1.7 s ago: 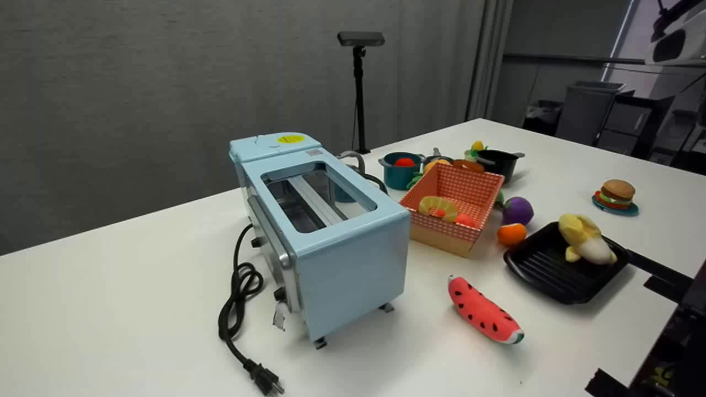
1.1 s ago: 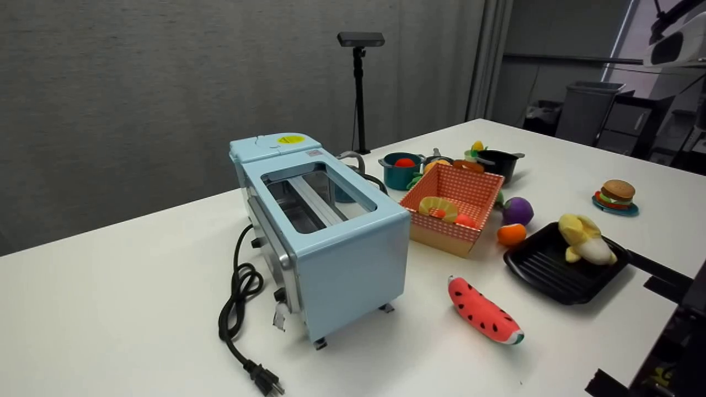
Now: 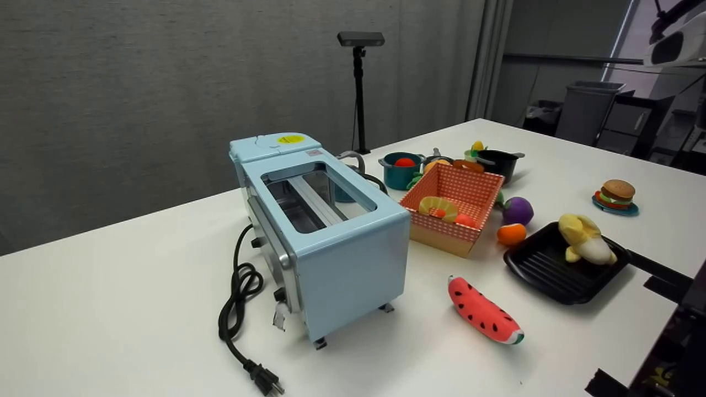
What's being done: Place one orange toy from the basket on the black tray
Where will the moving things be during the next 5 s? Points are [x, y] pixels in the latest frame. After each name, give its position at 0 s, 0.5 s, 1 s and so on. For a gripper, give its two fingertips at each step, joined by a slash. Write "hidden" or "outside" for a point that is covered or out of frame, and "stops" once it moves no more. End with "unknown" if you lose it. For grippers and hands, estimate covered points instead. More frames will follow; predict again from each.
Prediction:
gripper: outside outside [658, 204]/[641, 229] [621, 178]/[593, 196] [601, 155]/[566, 167] [597, 146]/[557, 153] [591, 139]/[549, 145] [588, 139]/[546, 144] [569, 136]/[527, 139] [540, 134]/[500, 136] [506, 138]/[468, 143]

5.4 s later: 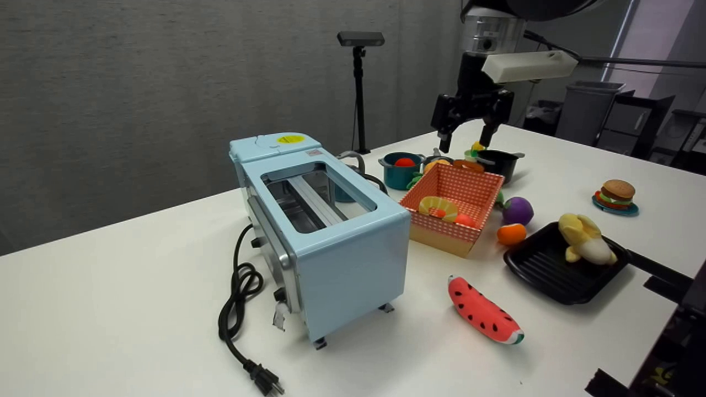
gripper: [483, 145]/[446, 151] [470, 151]/[434, 157] [468, 157]/[432, 164] [462, 163]/[428, 171] [456, 159]/[422, 166] [457, 161]/[422, 167] [460, 162]/[426, 169] [464, 180]/[432, 187] [462, 194]/[430, 203] [459, 210]/[427, 220] [458, 207]/[427, 218]

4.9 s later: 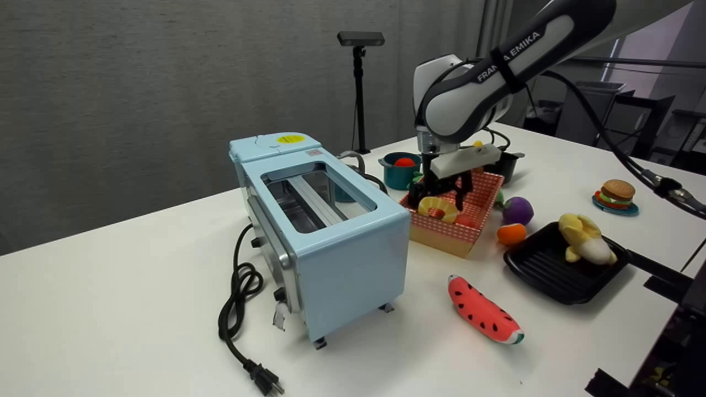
red-orange plush strawberry: [440, 217] [437, 216] [437, 216] [437, 216] [437, 216] [438, 215] [440, 212] [448, 203] [474, 202] [499, 202] [521, 211]
gripper: [458, 210]/[427, 220] [457, 198]/[427, 207] [458, 195]/[428, 204] [456, 211]/[426, 222] [456, 214]/[426, 225] [447, 217]/[431, 223] [441, 217]/[435, 219] [450, 210]/[443, 212] [473, 208]/[466, 210] [496, 206]/[489, 208] [516, 207]/[509, 209]

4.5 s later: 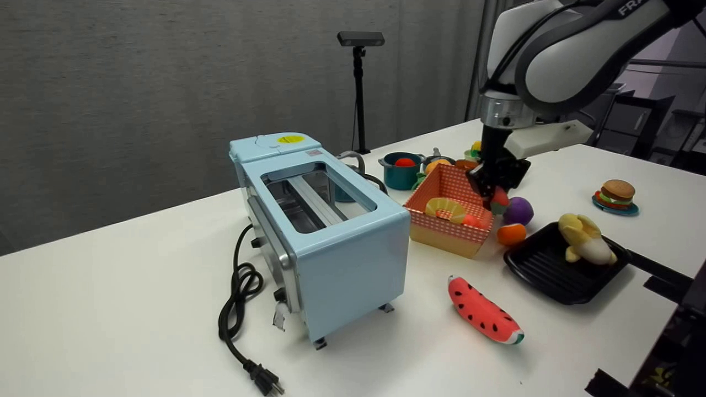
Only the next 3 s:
red-orange plush strawberry: [498, 202] [519, 210] [541, 218] [555, 227] [554, 249] [551, 258] [549, 261]
gripper: [495, 206]/[487, 208] [515, 206]/[508, 208] [535, 221]/[528, 223] [558, 232]/[537, 238] stops

